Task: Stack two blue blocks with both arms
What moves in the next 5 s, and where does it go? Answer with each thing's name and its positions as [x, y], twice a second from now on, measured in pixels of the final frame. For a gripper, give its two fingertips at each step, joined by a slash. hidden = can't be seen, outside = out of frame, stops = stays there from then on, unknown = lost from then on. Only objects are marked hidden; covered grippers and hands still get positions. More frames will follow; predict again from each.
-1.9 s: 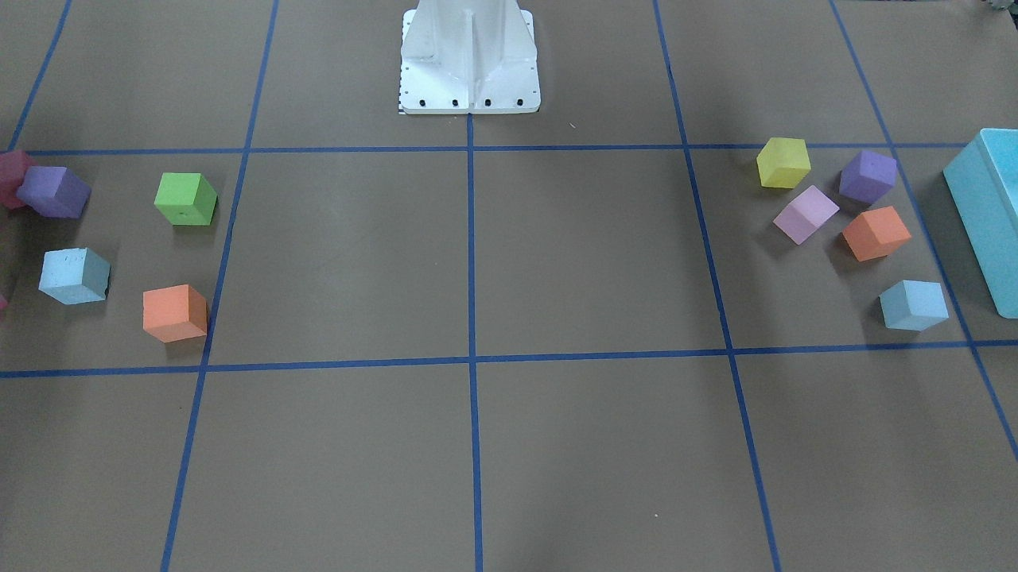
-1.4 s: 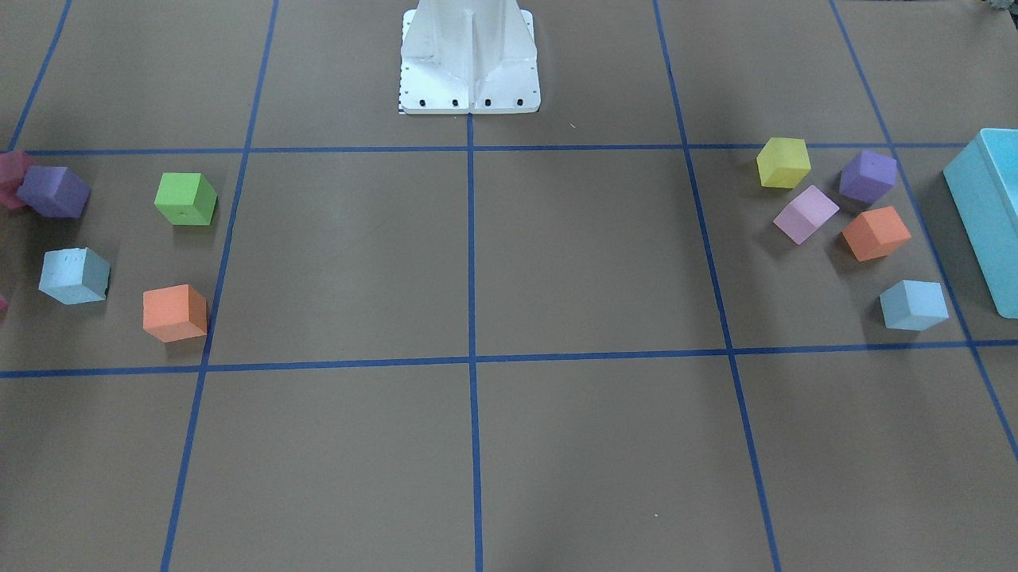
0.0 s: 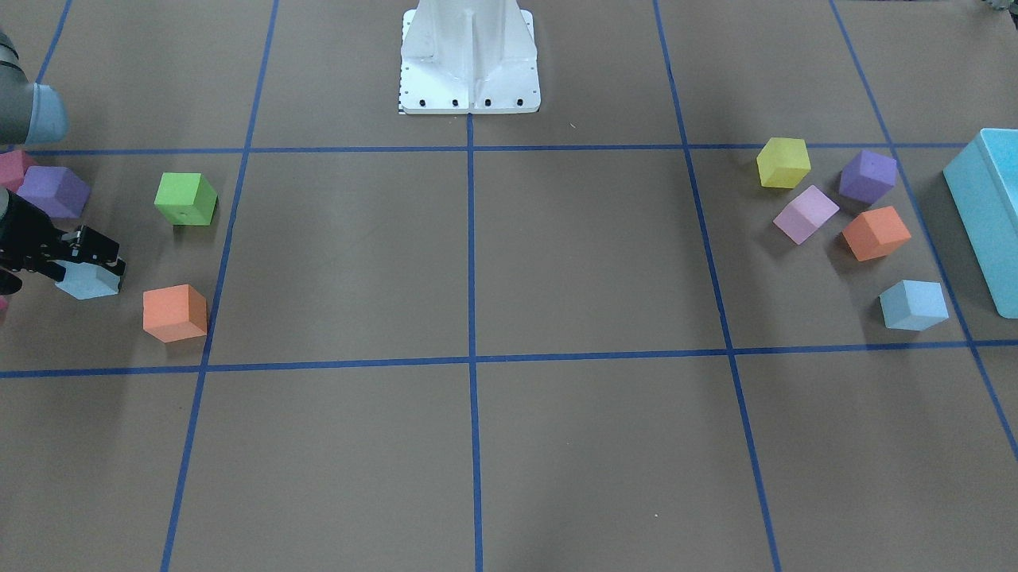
light blue block: [87, 273] [89, 272] [89, 271] [90, 269] [92, 268] [94, 267] [91, 267] [88, 267] [94, 265] [101, 262] [152, 256]
robot's right gripper: [121, 270]/[67, 276] [120, 256]/[65, 263] [87, 254]/[27, 267] [89, 262]/[27, 275] [96, 268]/[33, 280] [108, 266]/[47, 278] [117, 264]/[57, 275] [121, 263]/[62, 274] [121, 268]/[74, 277] [122, 269]/[87, 276] [129, 257]/[93, 263]

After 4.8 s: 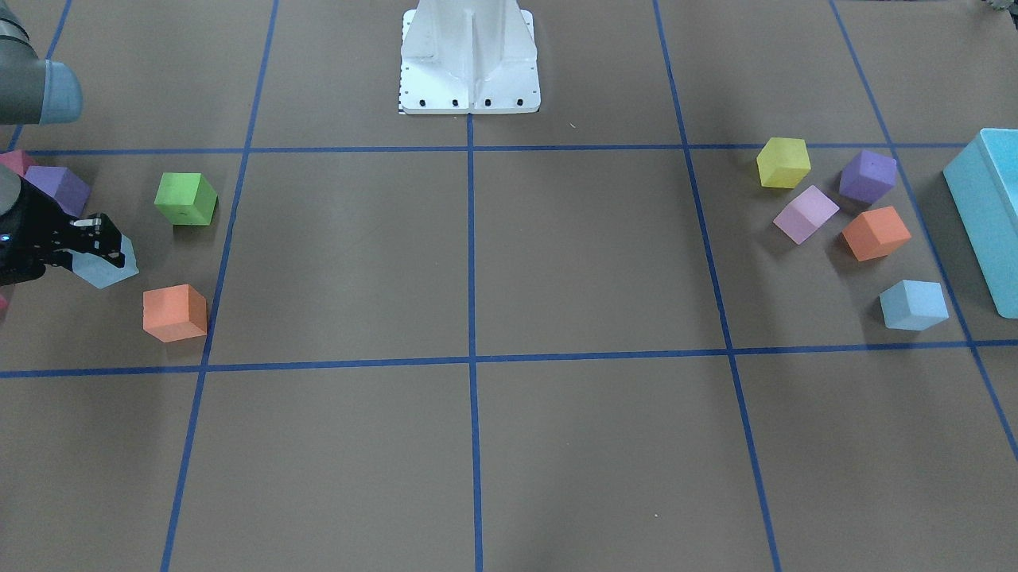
light blue block: [105, 261] [213, 250] [321, 239] [429, 229] [451, 230] [460, 238] [467, 242] [470, 249] stops
robot's left gripper: outside outside outside outside/[1000, 265] [1010, 312]/[947, 308] [980, 325]/[921, 321] [976, 326]/[918, 321] [965, 325]/[908, 320] [962, 320]/[905, 314] [946, 318]/[891, 313] [931, 319]/[885, 314]
robot's right gripper: [122, 262]/[86, 269] [206, 256]/[168, 259] [372, 232]/[337, 231] [442, 236]/[410, 233] [468, 239]/[436, 236] [472, 247]/[441, 244] [484, 256]/[453, 252] [499, 256]/[447, 250] [503, 253]/[445, 248] [484, 256]/[424, 250] [439, 267]/[376, 262]

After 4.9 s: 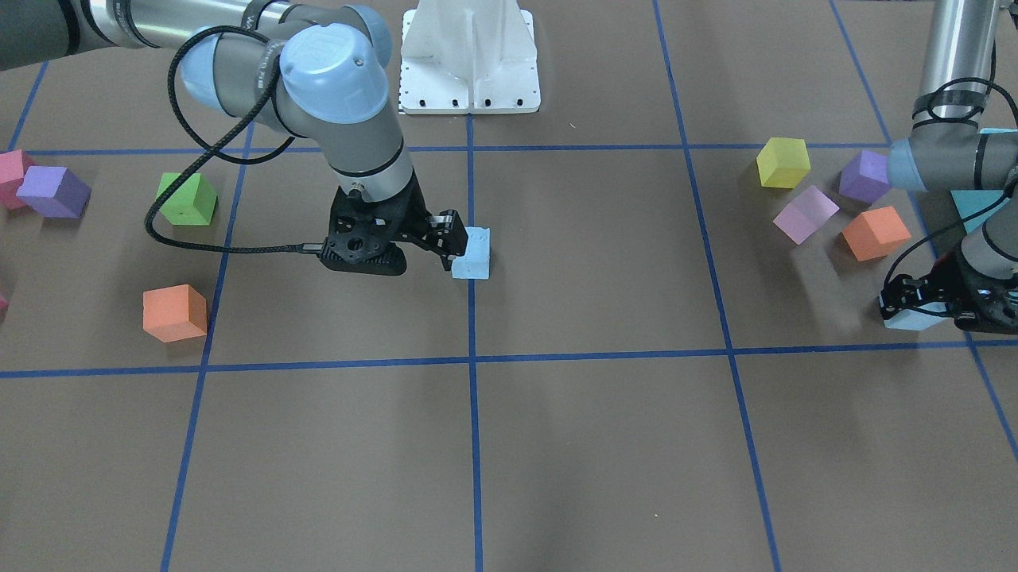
light blue block: [913, 305] [896, 304] [839, 285] [779, 265] [685, 252] [579, 242] [472, 232] stops
robot's left gripper: [934, 319]/[884, 313] [909, 318]/[876, 314] [867, 299]/[830, 297] [743, 265]/[707, 269] [612, 235]/[576, 241] [528, 223]/[493, 231] [497, 236]/[464, 244] [494, 242]/[461, 248] [508, 227]/[455, 236] [683, 239]/[614, 240] [926, 257]/[849, 249]
robot's right gripper: [449, 266]/[386, 261] [385, 282]/[320, 279] [287, 313]/[218, 316] [163, 336]/[89, 345] [93, 358]/[20, 369] [70, 356]/outside stops

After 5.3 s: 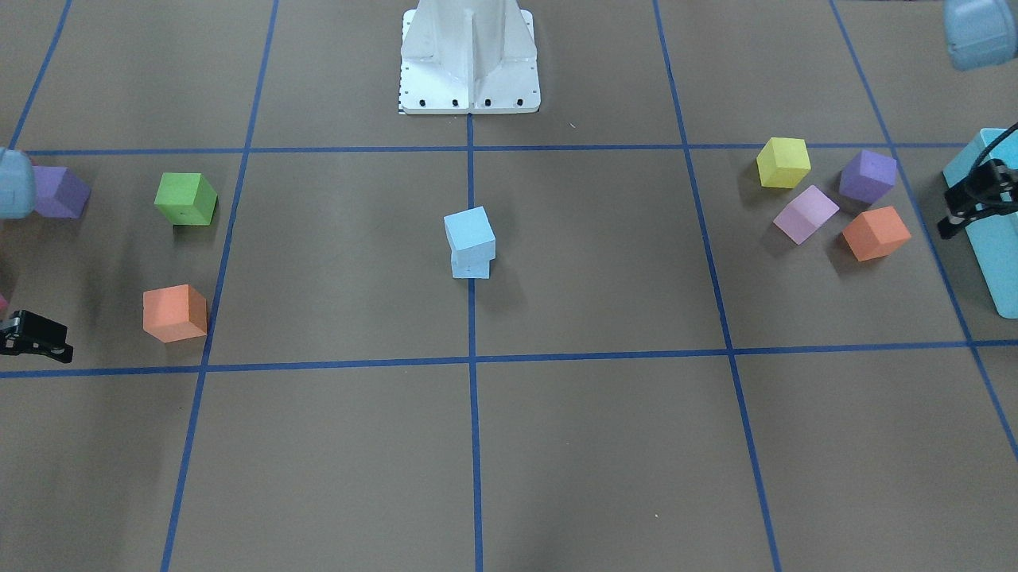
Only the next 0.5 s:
robot's left gripper: outside/[971, 225] outside/[1013, 193]
robot's right gripper: [63, 355]/outside [41, 346]/outside

